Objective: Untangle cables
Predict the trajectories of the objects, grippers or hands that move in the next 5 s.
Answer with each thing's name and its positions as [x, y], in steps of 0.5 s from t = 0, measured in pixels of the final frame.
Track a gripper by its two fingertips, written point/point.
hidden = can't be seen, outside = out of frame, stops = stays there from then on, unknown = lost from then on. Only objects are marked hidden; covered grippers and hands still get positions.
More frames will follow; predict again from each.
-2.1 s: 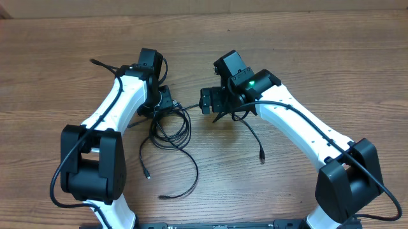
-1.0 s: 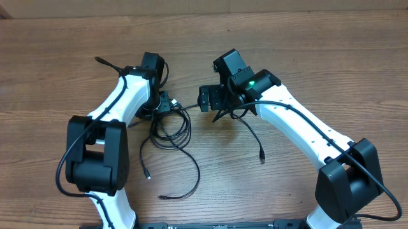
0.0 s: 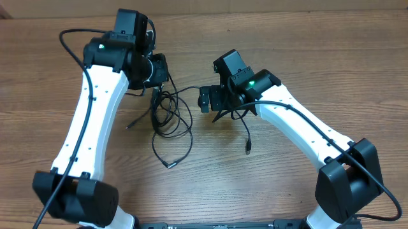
black cable with silver plug: [165, 118] [168, 93] [169, 76] [170, 83] [174, 69] [169, 64] [164, 59] [146, 61] [121, 73] [124, 73] [121, 67]
black cable with large USB plugs: [186, 113] [187, 104] [188, 98] [189, 100] [200, 96] [235, 97] [270, 98] [256, 89] [201, 71] [187, 78] [187, 78]
thin black cable: [169, 124] [168, 107] [167, 96] [169, 104] [176, 98] [212, 97] [248, 95] [252, 97] [231, 103] [224, 102] [224, 102]
robot's left gripper: [161, 78]/[161, 78] [163, 47]/[163, 47] [161, 35]/[161, 35] [166, 40]/[166, 40] [191, 25]/[191, 25] [139, 21]/[139, 21] [99, 24]/[99, 24] [49, 33]/[49, 33] [48, 41]/[48, 40] [72, 41]/[72, 41] [63, 32]/[63, 32]
robot's right gripper: [201, 103]/[230, 100] [189, 107]/[215, 105] [181, 102]/[206, 99] [184, 79]/[199, 80] [180, 68]/[204, 81] [251, 66]/[274, 86] [281, 67]/[305, 87] [286, 69]/[313, 85] [311, 75]/[338, 92] [255, 72]/[278, 80] [203, 77]/[224, 71]

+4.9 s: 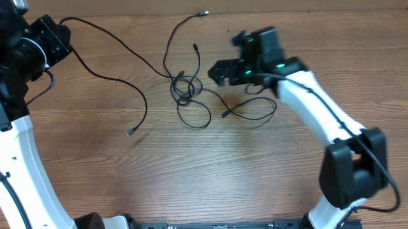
black cable with silver plug: [123, 67] [115, 67] [99, 80] [68, 86] [43, 106] [52, 110] [66, 83] [57, 65] [61, 67] [73, 80] [68, 68]
black cable with large USB plugs: [187, 78] [186, 78] [184, 78] [235, 79] [267, 89] stops
thin black cable: [224, 102] [223, 102] [224, 104] [254, 106] [265, 108] stops
robot's left gripper: [66, 31]/[67, 31] [53, 34]/[53, 34] [31, 50]/[32, 50] outside outside [5, 77]/[5, 77] [30, 11]/[30, 11] outside [33, 69]/[33, 69] [61, 78]/[61, 78] [62, 42]/[62, 41]
robot's right gripper: [209, 74]/[232, 70] [184, 89]/[203, 80] [206, 88]/[215, 85] [297, 80]/[307, 83] [316, 85]/[333, 93] [315, 83]/[340, 96] [316, 80]/[341, 93] stops

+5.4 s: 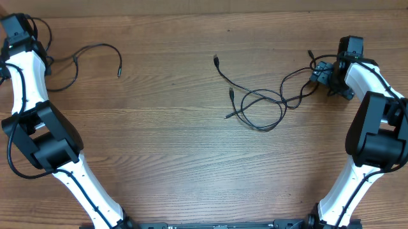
robot's left gripper: [35, 65]/[34, 62] [58, 87]/[54, 59] [64, 76]/[74, 47] [58, 73]/[79, 43] [43, 101]/[70, 68] [72, 173]/[97, 142] [90, 183]/[113, 154] [103, 182]/[125, 153] [109, 177]/[130, 150] [138, 159]/[157, 143] [161, 147]/[188, 140]

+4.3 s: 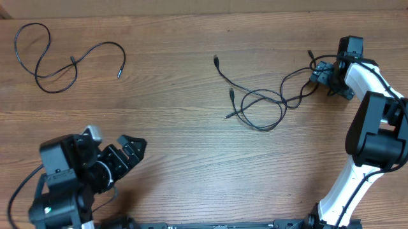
black cable with large USB plugs: [270, 90] [269, 90] [268, 90] [267, 90] [259, 90] [257, 91] [256, 92] [255, 92] [254, 93] [245, 88] [235, 94]
thin black cable: [266, 107] [267, 107] [267, 107] [267, 107] [262, 106] [262, 106] [262, 106] [262, 106] [261, 106] [257, 108] [254, 110]
robot's left gripper: [125, 162]/[145, 141] [154, 144]/[178, 136] [162, 147]/[188, 138] [162, 147]/[188, 137] [162, 147]/[188, 136] [163, 144]/[189, 133] [165, 146]/[191, 134] [165, 146]/[191, 134] [165, 146]/[191, 134] [166, 138]/[192, 126] [171, 118]/[196, 108]
robot's right gripper: [316, 78]/[342, 91] [316, 78]/[342, 91] [316, 75]/[342, 87] [283, 79]/[300, 95] [279, 88]/[301, 101] [257, 53]/[280, 64] [255, 63]/[279, 73] [257, 58]/[276, 67] [266, 70]/[266, 70] [252, 49]/[252, 49] [233, 62]/[233, 62]

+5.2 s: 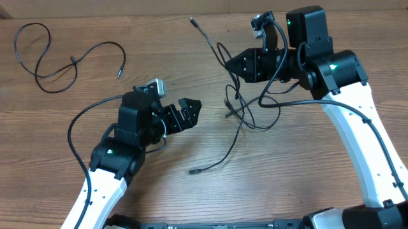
black cable with large USB plugs: [231, 99] [230, 100] [228, 100] [225, 96] [220, 105] [220, 119] [223, 114] [223, 114] [223, 113] [211, 111] [201, 103]
thin black cable: [254, 110] [252, 110] [250, 109] [248, 109] [232, 105] [227, 105] [232, 101] [232, 100] [230, 98] [223, 96] [218, 90]
robot's left gripper: [175, 111]/[199, 103] [192, 91]/[214, 88] [212, 91]/[228, 88] [216, 91]/[232, 88] [197, 109]/[217, 100] [206, 104]/[212, 101] [203, 108]/[217, 100] [217, 112]/[226, 98] [226, 96]/[226, 96] [199, 77]/[199, 77] [197, 73]/[197, 73]
robot's right gripper: [227, 66]/[227, 66] [219, 71]/[219, 71] [219, 72]/[219, 72] [212, 66]/[212, 66] [215, 41]/[215, 41] [240, 53]/[244, 55] [255, 61]/[273, 69] [256, 62]/[276, 70] [257, 65]/[277, 74] [257, 67]/[279, 76] [247, 82]/[267, 86]

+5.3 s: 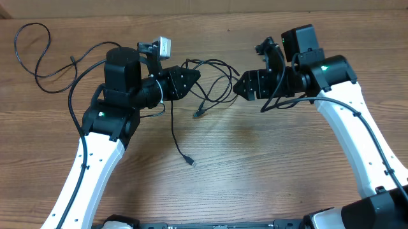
black cable with large USB plugs: [198, 95] [196, 95] [195, 95] [193, 96] [193, 94] [186, 83] [167, 78] [144, 78] [122, 80] [95, 89] [97, 91]
thin black cable: [215, 83] [212, 83] [209, 83] [206, 83] [207, 87] [231, 79] [255, 74] [266, 75] [261, 79] [271, 103] [271, 99]
robot's left gripper: [198, 73]/[198, 73] [176, 60]/[176, 60] [178, 62]/[178, 62] [186, 65]/[186, 64] [188, 61]/[188, 60] [149, 47]/[149, 47] [120, 46]/[120, 46] [101, 48]/[101, 48] [67, 53]/[67, 53] [51, 66]/[51, 66] [60, 72]/[60, 71]
robot's right gripper: [235, 89]/[255, 86] [231, 104]/[253, 99] [222, 95]/[242, 85] [208, 85]/[222, 74] [220, 77]/[220, 77] [268, 74]/[268, 74] [344, 81]/[344, 81] [358, 95]/[358, 95] [359, 95]/[359, 95] [370, 100]/[370, 100] [330, 67]/[330, 67]

